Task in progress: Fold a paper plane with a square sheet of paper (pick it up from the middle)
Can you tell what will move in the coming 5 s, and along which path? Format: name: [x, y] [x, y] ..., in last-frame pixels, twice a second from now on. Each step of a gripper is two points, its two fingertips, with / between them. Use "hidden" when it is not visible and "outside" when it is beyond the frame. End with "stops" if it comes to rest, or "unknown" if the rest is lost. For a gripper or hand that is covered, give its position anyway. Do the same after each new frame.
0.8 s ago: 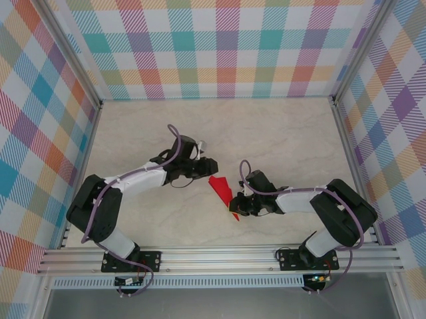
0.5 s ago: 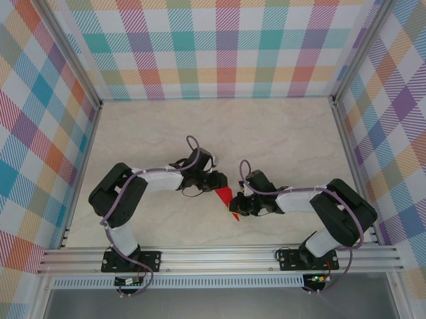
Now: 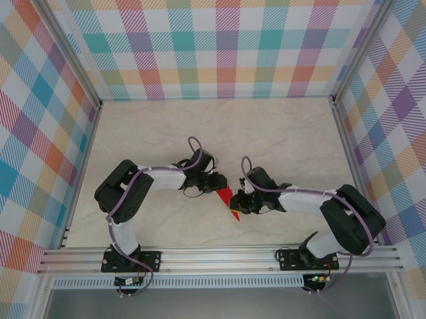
robot's left gripper: [222, 188]/[226, 187] [222, 188]/[227, 187] [222, 188]/[227, 187] [222, 188]/[227, 187] [222, 188]/[227, 187] [222, 188]/[227, 186] [221, 186]/[227, 185] [214, 179]/[222, 177] [204, 168]/[214, 165] [215, 185]/[232, 184] [209, 190]/[220, 190]
robot's right gripper: [229, 208]/[231, 208] [225, 203]/[228, 204] [226, 207]/[229, 208] [232, 214]/[235, 215] [235, 218]/[238, 220] [226, 206]/[229, 207] [227, 207]/[229, 208] [227, 207]/[229, 208] [228, 205]/[231, 206] [247, 191]/[253, 195] [240, 194]/[247, 198]

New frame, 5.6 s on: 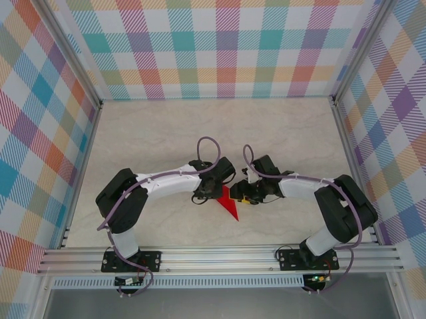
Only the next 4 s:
red folded paper plane: [226, 197] [226, 197] [226, 197] [226, 194] [226, 182] [226, 173] stops
robot's left gripper: [205, 193]/[213, 193] [205, 194]/[212, 194] [205, 194]/[212, 193] [197, 188]/[207, 187] [159, 186]/[171, 181] [147, 187]/[160, 181] [120, 176]/[139, 168] [133, 164]/[153, 162] [136, 161]/[158, 160]
robot's right gripper: [229, 197]/[237, 200] [224, 201]/[232, 202] [224, 205]/[230, 205] [229, 199]/[229, 199] [228, 181]/[230, 181] [227, 181]/[233, 181] [267, 147]/[289, 150] [288, 163]/[311, 166] [281, 155]/[303, 155]

